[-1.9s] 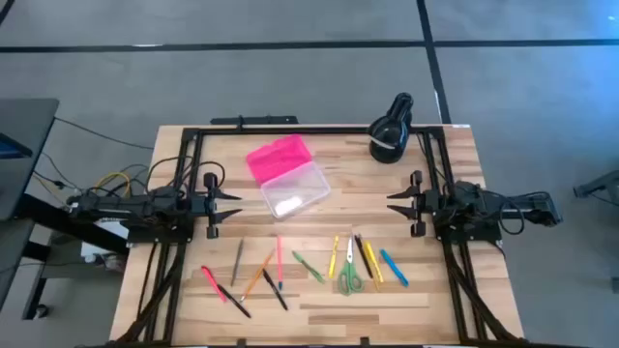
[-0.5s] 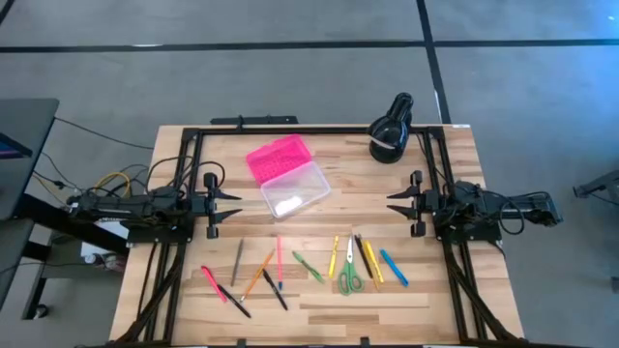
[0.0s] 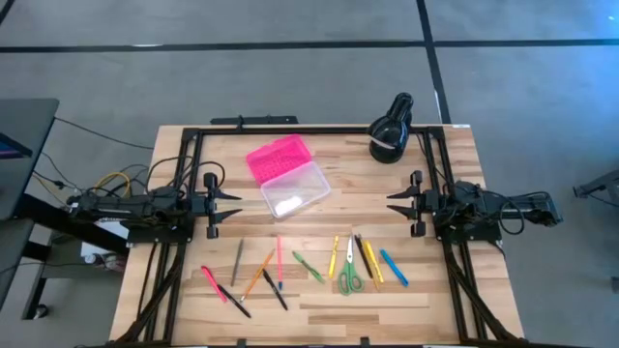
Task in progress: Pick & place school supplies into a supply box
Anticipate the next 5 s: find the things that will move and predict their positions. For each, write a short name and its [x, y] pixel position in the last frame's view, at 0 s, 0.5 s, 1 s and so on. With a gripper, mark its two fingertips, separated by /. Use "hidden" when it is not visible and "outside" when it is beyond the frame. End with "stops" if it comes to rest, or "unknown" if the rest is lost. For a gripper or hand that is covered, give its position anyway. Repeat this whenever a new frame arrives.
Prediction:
robot's left gripper: [242, 200]/[242, 209] [242, 199]/[242, 209] [242, 199]/[242, 208] [242, 198]/[242, 208] [217, 183]/[218, 194] [197, 174]/[199, 185] [227, 176]/[227, 188] [261, 191]/[260, 203] [267, 228]/[263, 238] [256, 240]/[255, 250] [242, 251]/[245, 258]
robot's right gripper: [387, 206]/[386, 198] [387, 206]/[386, 198] [387, 205]/[387, 198] [388, 193]/[388, 187] [406, 187]/[405, 179] [421, 187]/[420, 179] [422, 184]/[421, 176] [384, 192]/[383, 183] [351, 224]/[349, 215] [338, 227]/[338, 219] [333, 231]/[333, 223]

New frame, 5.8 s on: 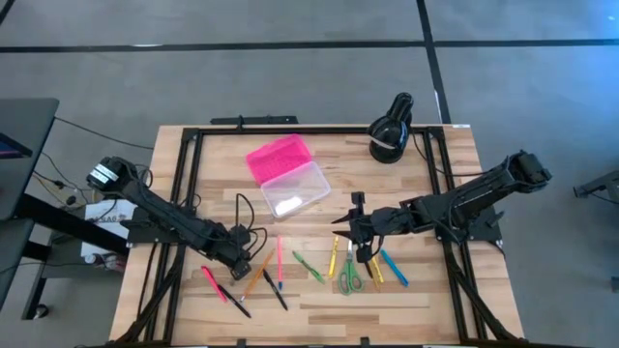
gray pen: [237, 262] hidden hidden hidden hidden hidden hidden hidden hidden [295, 189] [292, 187]
robot's left gripper: [237, 253]/[241, 260] [236, 255]/[240, 262] [233, 258]/[237, 264] [230, 258]/[233, 265] [234, 260]/[234, 263] [238, 256]/[238, 258] [240, 255]/[240, 256] [260, 247]/[260, 248] [281, 201]/[281, 202] [294, 190]/[294, 191] [291, 186]/[291, 188]

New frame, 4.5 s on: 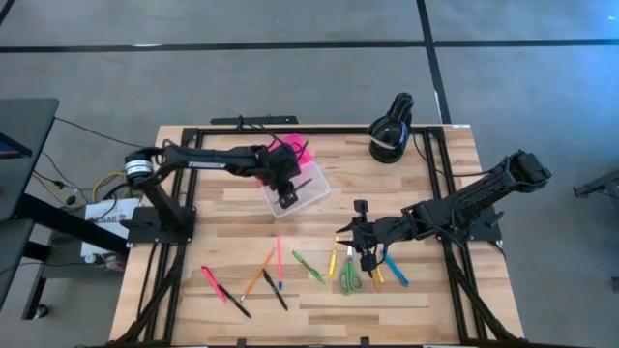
robot's left gripper: [294, 190]/[294, 191] [291, 186]/[291, 188] [289, 181]/[292, 189] [293, 192]/[293, 203] [281, 217]/[282, 230] [278, 229]/[279, 241] stops
robot's right gripper: [337, 241]/[336, 233] [337, 241]/[336, 233] [336, 237]/[336, 230] [352, 239]/[353, 232] [373, 259]/[375, 252] [385, 261]/[388, 256] [388, 267]/[392, 262] [389, 265]/[393, 260] [392, 267]/[396, 262] stops

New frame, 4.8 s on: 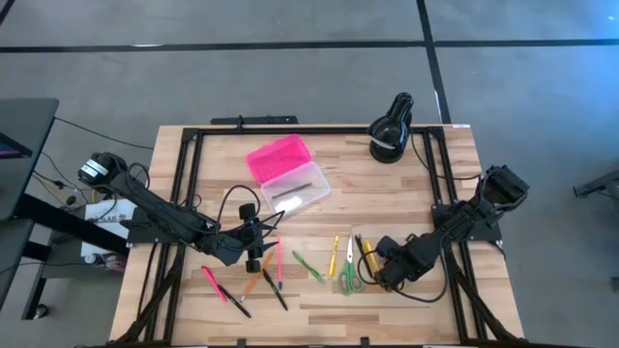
blue marker: hidden hidden hidden hidden hidden [310, 179] [302, 179] [303, 182] [299, 188] [301, 196] [301, 196]
robot's left gripper: [277, 229]/[279, 241] [277, 229]/[279, 241] [277, 229]/[278, 241] [272, 225]/[274, 237] [260, 236]/[262, 248] [252, 243]/[254, 256] [251, 244]/[253, 256] [250, 243]/[253, 256] [250, 243]/[253, 256] [246, 255]/[247, 267] [228, 275]/[227, 287]
robot's right gripper: [394, 268]/[396, 266] [394, 267]/[395, 265] [395, 265]/[396, 263] [373, 251]/[374, 248] [333, 209]/[333, 207] [304, 179]/[304, 177] [296, 180]/[296, 177] [298, 187]/[298, 184] [297, 187]/[296, 181] [294, 194]/[293, 185] [307, 231]/[304, 223]

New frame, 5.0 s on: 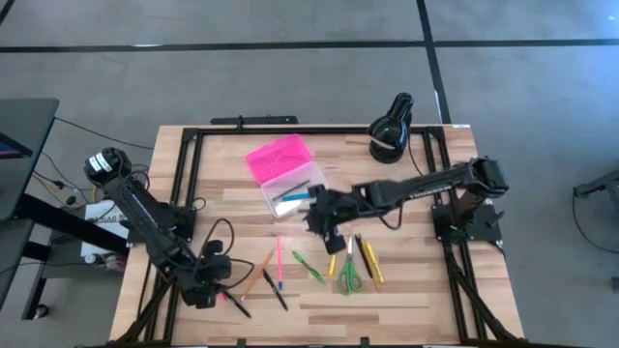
pink highlighter: [214, 284] [216, 284] [219, 283] [218, 286] [218, 285] [220, 284] [244, 249] [270, 207] [288, 177] [290, 179] [292, 182]
robot's left gripper: [228, 275]/[227, 287] [220, 274]/[218, 286] [216, 277]/[213, 288] [218, 277]/[217, 284] [217, 279]/[216, 281] [215, 278]/[215, 280] [245, 236]/[246, 238] [286, 196]/[286, 198] [290, 176]/[290, 178] [294, 182]/[295, 184] [293, 179]/[295, 188]
robot's right gripper: [307, 231]/[304, 223] [315, 264]/[311, 255] [316, 268]/[312, 260] [321, 263]/[318, 254] [334, 258]/[333, 250] [335, 257]/[334, 249] stops

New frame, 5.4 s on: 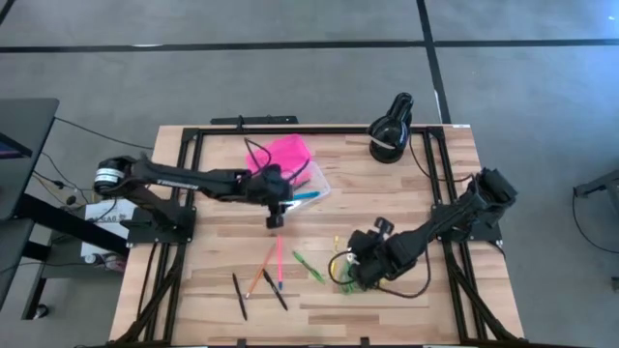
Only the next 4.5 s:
yellow marker: [374, 262] [374, 262] [374, 262] [374, 262] [374, 262] hidden hidden hidden hidden [338, 210]
robot's left gripper: [292, 194]/[293, 204] [290, 218]/[289, 228] [288, 223]/[288, 233] [288, 223]/[288, 233] [288, 223]/[288, 233] [282, 234]/[281, 244] [275, 242]/[274, 252] [268, 238]/[268, 248] [260, 234]/[261, 244] [254, 232]/[257, 241]
robot's right gripper: [357, 249]/[361, 242] [369, 268]/[373, 262] [373, 265]/[379, 260] [375, 261]/[381, 256] [374, 260]/[380, 255] [376, 260]/[378, 257] [375, 258]/[376, 257] [376, 254]/[377, 253] [373, 239]/[373, 238] [336, 213]/[336, 211]

